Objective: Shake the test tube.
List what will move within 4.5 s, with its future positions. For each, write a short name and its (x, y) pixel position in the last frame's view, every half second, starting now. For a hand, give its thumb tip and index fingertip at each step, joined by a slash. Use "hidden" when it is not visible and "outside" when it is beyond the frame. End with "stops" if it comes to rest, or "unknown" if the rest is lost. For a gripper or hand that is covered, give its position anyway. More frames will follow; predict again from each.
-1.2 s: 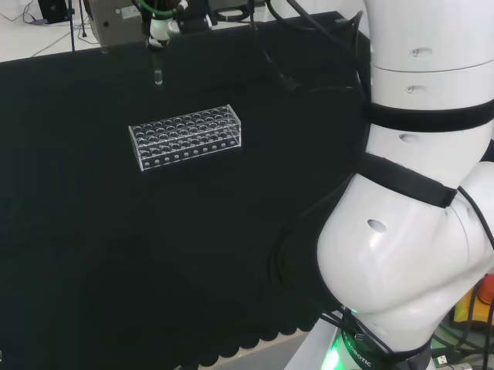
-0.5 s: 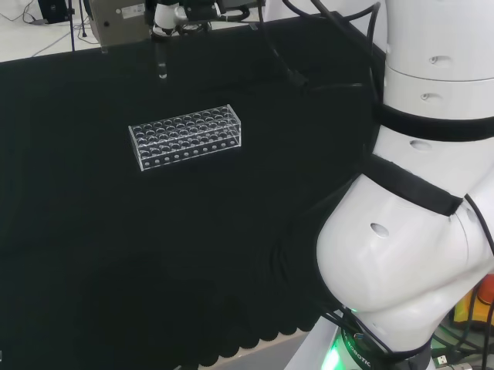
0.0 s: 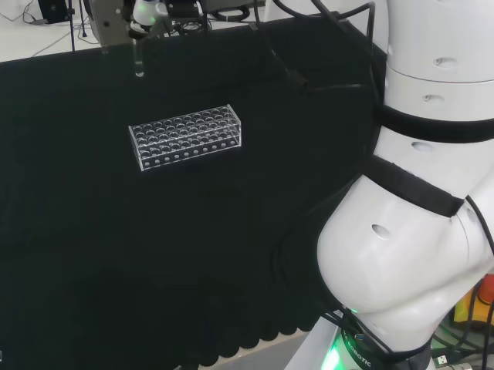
clear glass test tube: (138, 52) (160, 53) (201, 50) (234, 47) (215, 52) (197, 55) (180, 59) (191, 57) (209, 54) (219, 52)
black and white robot hand: (137, 34)/(130, 22) (156, 34)/(151, 25) (195, 31)/(193, 23) (227, 27)/(228, 19) (208, 31)/(206, 23) (191, 34)/(189, 25) (173, 37)/(172, 28) (184, 36)/(182, 27) (202, 33)/(200, 24) (212, 32)/(210, 23)

